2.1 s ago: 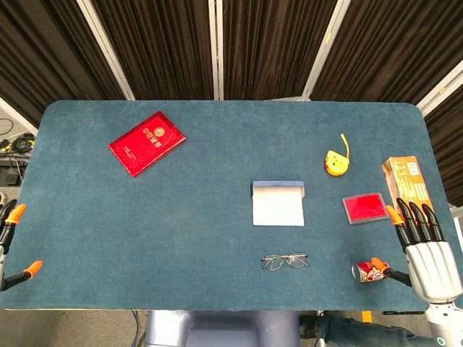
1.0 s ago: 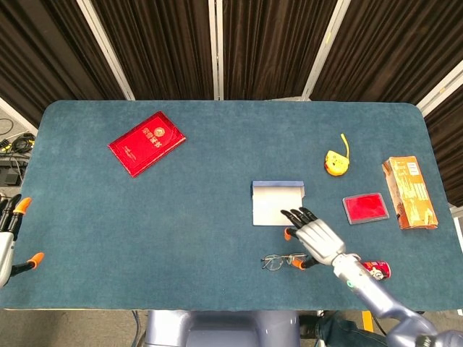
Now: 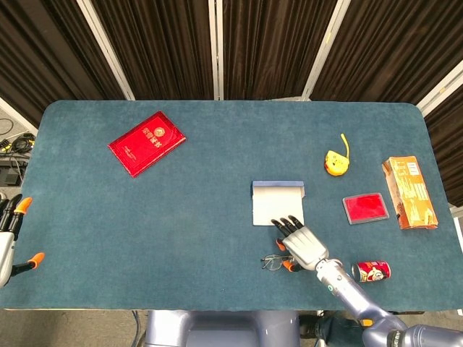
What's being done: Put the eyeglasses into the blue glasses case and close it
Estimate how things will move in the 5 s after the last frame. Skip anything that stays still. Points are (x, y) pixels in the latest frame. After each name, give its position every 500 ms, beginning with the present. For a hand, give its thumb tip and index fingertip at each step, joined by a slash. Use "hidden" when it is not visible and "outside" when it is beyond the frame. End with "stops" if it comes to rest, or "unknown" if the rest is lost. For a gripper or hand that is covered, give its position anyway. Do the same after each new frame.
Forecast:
thin-framed eyeglasses: (285, 262) (285, 262) (285, 262) (284, 260) (283, 240) (285, 207) (294, 197) (287, 198) (283, 196) stops
left robot hand: (43, 254)/(31, 198) (43, 254)/(31, 198) (43, 254)/(31, 198) (43, 254)/(32, 198) (42, 253)/(29, 197) (38, 249)/(22, 194) (33, 246)/(16, 191) stops
right robot hand: (284, 262)/(283, 249) (285, 262)/(285, 253) (283, 261)/(286, 255) (283, 259)/(287, 255) (282, 243)/(286, 241) (283, 214)/(286, 212) (286, 201)/(290, 200) (281, 202)/(282, 196) (286, 199)/(274, 179) (293, 206)/(274, 166) (293, 209)/(275, 169)

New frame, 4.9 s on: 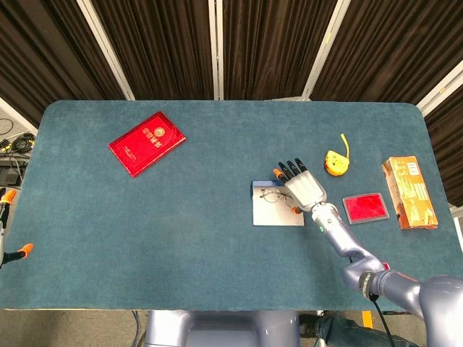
right robot hand: (292, 210)/(275, 170) (294, 204)/(277, 163) (294, 196)/(277, 156) (302, 201)/(286, 161) (296, 195)/(281, 154) (287, 200)/(270, 159) (290, 199)/(272, 158) (291, 196)/(274, 156) (285, 228)/(265, 188) stops

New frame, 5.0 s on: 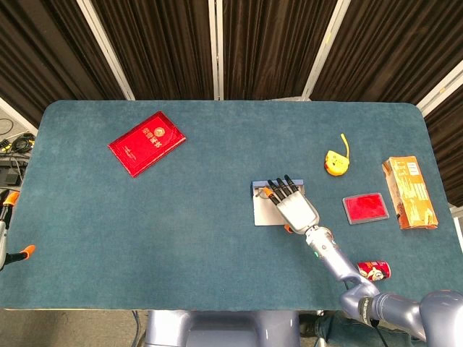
thin-framed eyeglasses: (278, 192) (278, 192) (278, 192) (276, 185) (274, 180) (273, 178) (273, 178) (279, 187) (279, 218) (281, 219) (283, 217)
blue glasses case: (279, 202) (279, 202) (278, 201) (276, 194) (275, 188) (274, 180) (274, 180) (279, 189) (280, 220) (281, 221) (284, 217)
right robot hand: (285, 226)/(264, 189) (285, 227)/(265, 189) (284, 226)/(267, 193) (282, 217)/(269, 190) (282, 207)/(271, 181) (282, 193)/(274, 168) (280, 194)/(276, 177) (278, 202)/(276, 189) (281, 233)/(279, 222) (284, 232)/(281, 219) (287, 225)/(283, 212)

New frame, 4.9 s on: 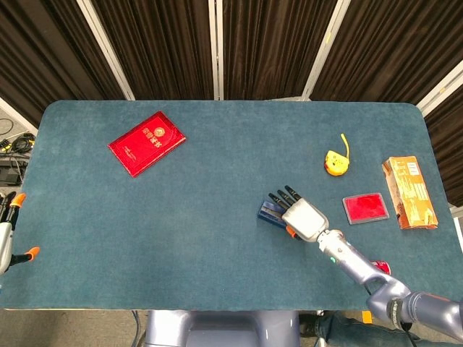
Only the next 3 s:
right robot hand: (287, 227)/(284, 215) (290, 218)/(280, 203) (294, 215)/(276, 178) (287, 227)/(273, 184) (285, 223)/(276, 187) (283, 221)/(276, 192) (293, 226)/(282, 184)

